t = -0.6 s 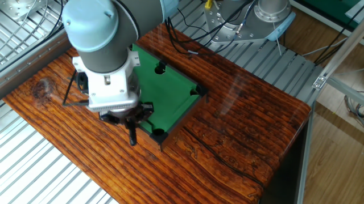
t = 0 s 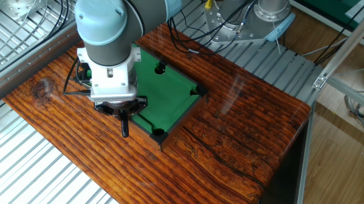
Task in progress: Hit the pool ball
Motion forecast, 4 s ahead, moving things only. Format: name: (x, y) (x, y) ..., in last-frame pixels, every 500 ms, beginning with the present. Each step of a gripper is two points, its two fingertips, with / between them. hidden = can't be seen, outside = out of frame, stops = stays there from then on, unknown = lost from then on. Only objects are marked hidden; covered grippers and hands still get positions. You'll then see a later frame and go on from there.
black cue stick: (123, 118) (125, 119) (128, 119) (130, 119) (131, 119) (132, 118) (132, 118) (132, 118) hidden
gripper: (125, 117)/(124, 117) (127, 116)/(124, 116) (131, 117)/(125, 118) (138, 117)/(124, 118) (140, 116)/(122, 117) (142, 115)/(121, 117) (143, 115)/(123, 118) (131, 124)/(130, 124) (130, 136)/(129, 136)

